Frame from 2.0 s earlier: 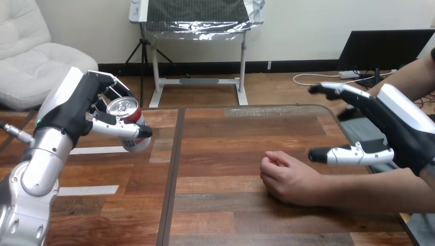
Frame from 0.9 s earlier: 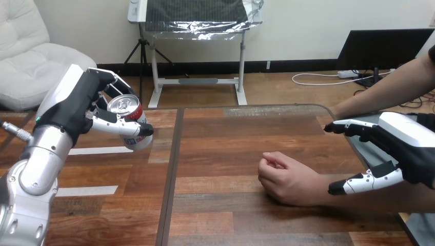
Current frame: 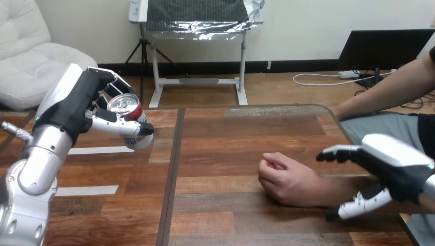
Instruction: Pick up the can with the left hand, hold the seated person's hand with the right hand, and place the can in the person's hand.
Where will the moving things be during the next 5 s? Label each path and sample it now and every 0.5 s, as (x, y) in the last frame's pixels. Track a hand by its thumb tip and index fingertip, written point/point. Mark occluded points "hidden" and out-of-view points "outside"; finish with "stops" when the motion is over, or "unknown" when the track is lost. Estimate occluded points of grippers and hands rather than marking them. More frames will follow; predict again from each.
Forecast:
right robot hand: (327, 215)/(317, 158) (331, 230)/(313, 170) (336, 230)/(312, 170) (337, 232)/(314, 171) (337, 229)/(316, 170) (337, 226)/(318, 170) (337, 224)/(319, 168) (340, 220)/(323, 165) (341, 219)/(325, 165) (341, 219)/(325, 167) (341, 219)/(326, 169)

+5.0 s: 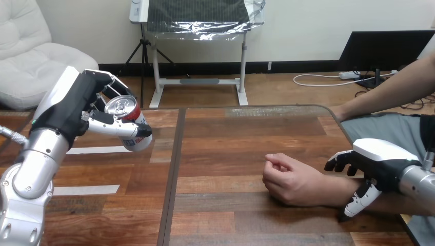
red and white drink can: (128, 124) (129, 123) (130, 122) (130, 121) (129, 120) (128, 120) (128, 120) (128, 120) (130, 121) (133, 122) (138, 123)
left robot hand: (150, 130)/(134, 98) (151, 130)/(135, 97) (152, 130)/(136, 96) (151, 129)/(135, 95) (150, 128)/(135, 95) (150, 128)/(134, 94) (150, 128)/(134, 94) (150, 128)/(134, 94) (152, 129)/(136, 95) (155, 129)/(138, 96) (159, 131)/(143, 98)
right robot hand: (341, 219)/(326, 169) (339, 219)/(326, 172) (338, 220)/(326, 175) (338, 220)/(326, 176) (337, 220)/(326, 178) (336, 220)/(324, 178) (335, 220)/(323, 178) (332, 217)/(324, 178) (329, 214)/(324, 178) stops

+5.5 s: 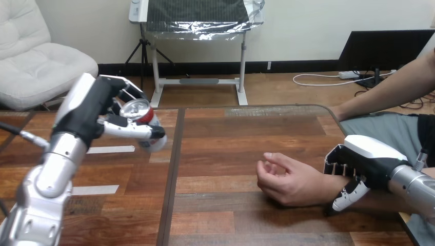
red and white drink can: (143, 125) (156, 128) (167, 134) (178, 140) (188, 144) (199, 144) (210, 139) (219, 131) (227, 124) (231, 121) (232, 119)
left robot hand: (164, 133)/(148, 101) (175, 135)/(160, 104) (185, 139)/(170, 110) (195, 144)/(181, 116) (205, 147)/(190, 121) (216, 147)/(201, 121) (227, 142)/(211, 116) (236, 136)/(220, 109) (246, 129)/(229, 101) (250, 127)/(233, 98) (251, 125)/(237, 96)
right robot hand: (327, 213)/(325, 177) (326, 205)/(324, 171) (322, 201)/(320, 166) (318, 197)/(317, 161) (314, 195)/(314, 158) (311, 192)/(310, 156) (305, 187)/(304, 152) (297, 181)/(297, 147) (290, 175)/(290, 141) (288, 173)/(289, 139) (287, 172)/(290, 138)
person's hand: (264, 155)/(260, 163) (266, 145)/(243, 164) (263, 137)/(235, 165) (261, 129)/(227, 166) (257, 128)/(222, 169) (252, 128)/(219, 171) (248, 123)/(217, 163) (245, 114)/(215, 149) (242, 106)/(214, 136) (242, 102)/(215, 132) (243, 100)/(217, 130)

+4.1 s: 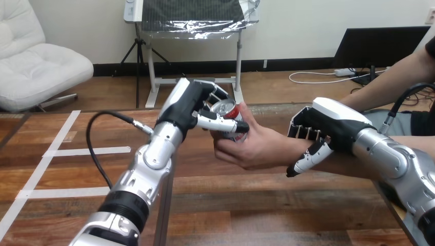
red and white drink can: (229, 122) (231, 120) (233, 119) (235, 119) (239, 120) (245, 119) (249, 122) (250, 127) (253, 133) stops
left robot hand: (248, 128)/(230, 99) (250, 126)/(234, 97) (252, 125)/(237, 96) (255, 124)/(241, 96) (257, 125)/(246, 94) (264, 112)/(246, 75) (258, 101)/(237, 66) (237, 105)/(224, 78) (210, 127)/(208, 102) (180, 142)/(188, 112) (150, 153)/(166, 117)
right robot hand: (288, 174)/(288, 140) (288, 173)/(289, 139) (288, 172)/(290, 138) (290, 172)/(291, 137) (290, 176)/(293, 137) (277, 172)/(283, 129) (270, 163)/(276, 123) (275, 152)/(276, 117) (290, 138)/(288, 107) (304, 132)/(295, 100) (317, 130)/(300, 94)
person's hand: (241, 104)/(213, 133) (242, 102)/(216, 131) (244, 100)/(218, 130) (246, 100)/(220, 129) (250, 101)/(224, 129) (258, 101)/(229, 127) (261, 101)/(230, 126) (262, 106)/(231, 131) (265, 113)/(235, 138) stops

